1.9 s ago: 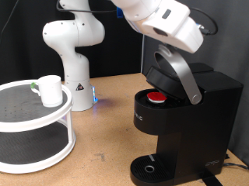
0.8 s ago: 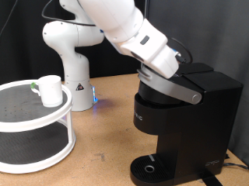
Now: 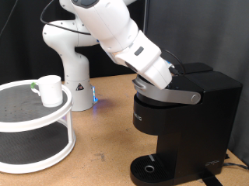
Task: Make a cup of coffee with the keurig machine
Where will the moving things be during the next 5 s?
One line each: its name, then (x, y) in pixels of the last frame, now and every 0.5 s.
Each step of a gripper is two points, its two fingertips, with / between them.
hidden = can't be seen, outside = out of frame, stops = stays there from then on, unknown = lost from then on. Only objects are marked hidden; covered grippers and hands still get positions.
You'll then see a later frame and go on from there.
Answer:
white robot gripper: (150, 79)/(148, 78) (149, 83)/(147, 81) (146, 84)/(144, 82) (146, 84)/(144, 83) (148, 78)/(146, 76) (151, 68)/(149, 67) (149, 63)/(148, 62) (144, 60)/(142, 59) (130, 60)/(130, 58) (119, 63)/(119, 61) (107, 60)/(108, 57)

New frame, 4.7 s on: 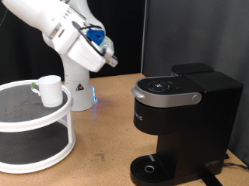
white robot gripper: (116, 65)/(116, 62) (102, 57)/(103, 54) (88, 49)/(89, 46) (65, 41)/(67, 39) (52, 40)/(53, 38) (38, 39)/(39, 36) (27, 45)/(28, 42) (22, 54)/(24, 50) (26, 66)/(28, 58) (30, 78)/(32, 66) (33, 84)/(36, 69)

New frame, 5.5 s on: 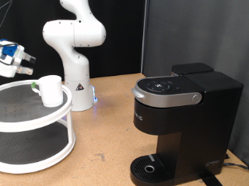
white mug with green-taped handle: (50, 91) (50, 91) (50, 91) (50, 90) (51, 88) (52, 87) (53, 83) (54, 78) (55, 74) (73, 84) (87, 90)
white robot gripper: (32, 72)/(35, 61) (22, 66)/(31, 58) (26, 76)/(35, 66) (30, 82)/(37, 72) (34, 84)/(38, 77) (37, 87)/(39, 82) (38, 84)/(40, 79) (39, 80)/(41, 75) (40, 75)/(42, 71) (56, 84)/(59, 80) (70, 90)/(73, 85)

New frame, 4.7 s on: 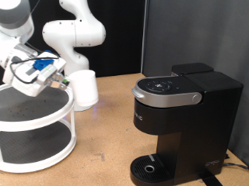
white mug with green-taped handle: (82, 88) (91, 91) (98, 106) (105, 121) (112, 127) (120, 133) (129, 138) (137, 142) (139, 148) (140, 155) (140, 160)
white robot gripper: (65, 88)/(68, 83) (73, 91)/(76, 87) (81, 105)/(83, 100) (88, 119)/(91, 114) (95, 125)/(98, 120) (103, 131)/(106, 126) (112, 136)/(114, 131) (120, 140)/(122, 135) (123, 146)/(126, 139) (125, 152)/(128, 143) (126, 157)/(130, 144)

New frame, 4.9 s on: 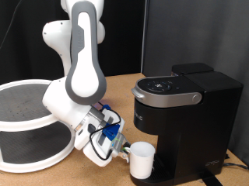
white robot gripper: (127, 158)/(130, 146) (125, 153)/(129, 136) (120, 144)/(125, 124) (110, 127)/(115, 108) (106, 108)/(111, 92) (113, 85)/(115, 74) (117, 60)/(118, 54) (122, 40)/(121, 38) (138, 36)/(129, 36) (153, 31)/(138, 34) (171, 31)/(148, 34)

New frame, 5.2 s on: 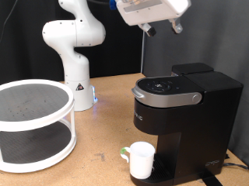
white robot gripper: (179, 32)/(153, 35) (183, 36)/(156, 37) (178, 39)/(151, 39) (174, 45)/(148, 43) (175, 57)/(150, 51) (175, 69)/(151, 63) (167, 77)/(151, 73) (159, 85)/(152, 83) (158, 87)/(153, 86) (157, 88)/(152, 86) (155, 89)/(151, 86)

